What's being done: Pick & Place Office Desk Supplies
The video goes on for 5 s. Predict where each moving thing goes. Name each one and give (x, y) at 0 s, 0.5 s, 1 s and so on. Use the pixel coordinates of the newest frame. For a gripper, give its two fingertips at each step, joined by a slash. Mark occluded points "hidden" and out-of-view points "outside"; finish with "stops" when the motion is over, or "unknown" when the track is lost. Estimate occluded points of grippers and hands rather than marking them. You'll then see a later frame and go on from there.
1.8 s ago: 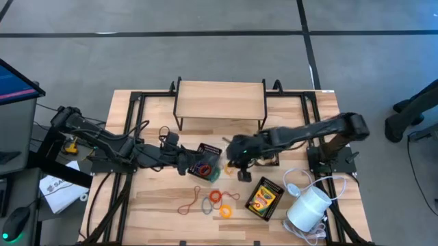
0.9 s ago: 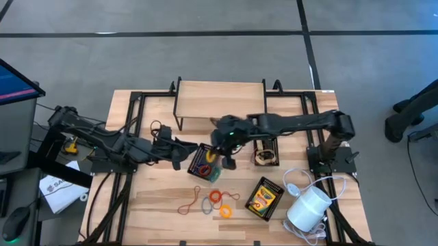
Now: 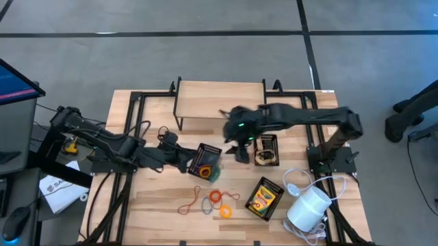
yellow spiral hair tie: (205, 171) (205, 171) (205, 171) (205, 171) (205, 171) (205, 171) (205, 171) (205, 170) (204, 170) (202, 168) (195, 168)
black basket of hair ties: (205, 161) (205, 161) (205, 161) (205, 161) (205, 161) (205, 161) (205, 161) (205, 161) (204, 161) (201, 158) (194, 157)
robot's left gripper: (198, 150)/(199, 151) (187, 150)/(193, 152) (187, 151)/(198, 154) (193, 157)/(204, 160) (193, 157)/(204, 160) (193, 156)/(203, 160) (192, 156)/(203, 159) (191, 159)/(201, 162) (196, 163)/(197, 164) (196, 164)/(196, 164) (182, 158)/(182, 158)
robot's right gripper: (225, 153)/(225, 143) (244, 140)/(244, 129) (246, 141)/(246, 131) (246, 141)/(246, 130) (246, 141)/(246, 130) (247, 144)/(247, 133) stops

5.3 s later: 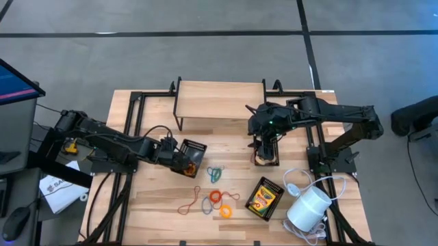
robot's left gripper: (179, 160)/(180, 160) (179, 160)/(180, 160) (179, 160)/(180, 160) (179, 163)/(183, 164) (181, 161)/(184, 162) (201, 144)/(202, 144) (234, 168)/(234, 168) (222, 156)/(223, 160) (223, 164)/(222, 174) (217, 168)/(217, 178) (217, 165)/(217, 174)
robot's right gripper: (248, 146)/(248, 135) (248, 146)/(248, 135) (248, 146)/(248, 135) (248, 146)/(248, 135) (248, 146)/(248, 135) (247, 145)/(248, 135) (266, 149)/(265, 138) (287, 141)/(286, 130) stops

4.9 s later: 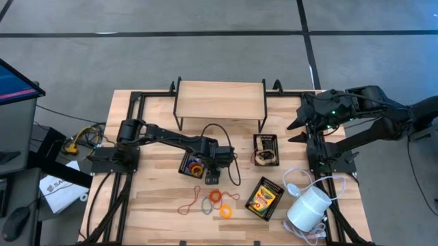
teal rubber band: hidden hidden (217, 174) (224, 172) (226, 172) (227, 172) (227, 172) (233, 166) (247, 149) (258, 143) (262, 150)
robot's left gripper: (217, 166)/(217, 175) (213, 168)/(213, 175) (212, 173)/(212, 173) (223, 166)/(224, 167) (226, 168)/(226, 168) (230, 167)/(231, 172) (226, 173)/(229, 180) (226, 175)/(226, 175) (247, 142)/(247, 142) (261, 140)/(261, 140) (263, 142)/(264, 145)

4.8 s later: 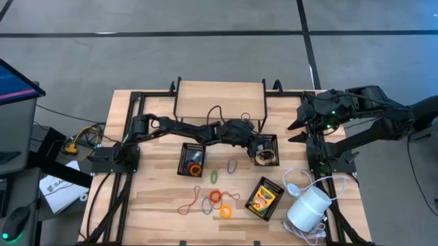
blue rubber band: (232, 166) (232, 166) hidden hidden hidden hidden hidden (266, 152) stops
robot's left gripper: (264, 142)/(265, 142) (260, 142)/(263, 147) (219, 137)/(221, 142) (206, 149)/(209, 154) (206, 148)/(208, 153) (205, 145)/(208, 150) (210, 150)/(213, 155) (212, 157)/(214, 161) (202, 191)/(204, 196) (188, 212)/(192, 218) (187, 202)/(193, 212)
robot's right gripper: (288, 140)/(288, 130) (289, 141)/(289, 130) (252, 157)/(252, 147) (238, 175)/(236, 166) (234, 176)/(232, 169) (244, 162)/(244, 162) (262, 148)/(262, 148) (268, 152)/(268, 146) (269, 141)/(269, 130) (267, 136)/(267, 125) (268, 137)/(269, 126)

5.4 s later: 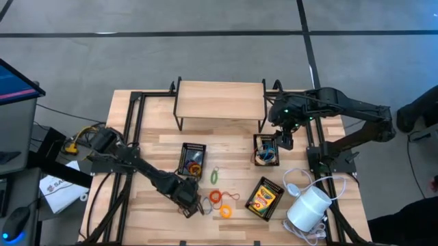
red rubber band: (190, 202) (190, 202) hidden hidden hidden (228, 125) (245, 120) (241, 124) (229, 146) (228, 151) (228, 151)
robot's left gripper: (185, 204)/(185, 206) (196, 202)/(198, 205) (192, 203)/(202, 215) (191, 203)/(191, 204) (211, 165)/(211, 165) (218, 116)/(218, 116) (248, 115)/(248, 115) (239, 112)/(239, 115) (234, 111)/(234, 115) (235, 115)/(235, 118) (234, 131)/(234, 135)
robot's right gripper: (271, 137)/(272, 127) (275, 135)/(276, 125) (278, 142)/(278, 131) (279, 142)/(280, 132) (274, 141)/(273, 130) (264, 143)/(258, 135) (246, 149)/(240, 141) (251, 138)/(251, 138) (253, 135)/(253, 135) (255, 139)/(255, 139) (262, 138)/(262, 138)

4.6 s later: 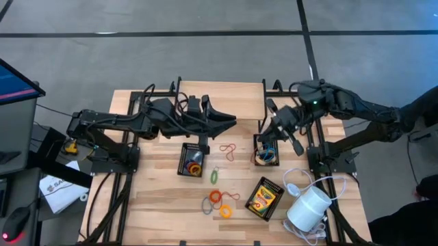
robot's left gripper: (236, 118)/(236, 122) (232, 135)/(232, 138) (228, 136)/(228, 136) (229, 134)/(229, 134) (234, 124)/(234, 124) (233, 112)/(233, 112) (187, 87)/(187, 87) (218, 136)/(218, 136) (147, 183)/(147, 183) (50, 222)/(50, 222) (11, 232)/(11, 231)
robot's right gripper: (257, 140)/(257, 140) (265, 136)/(265, 136) (269, 133)/(269, 133) (269, 132)/(269, 132) (268, 132)/(268, 132) (268, 133)/(268, 133) stops

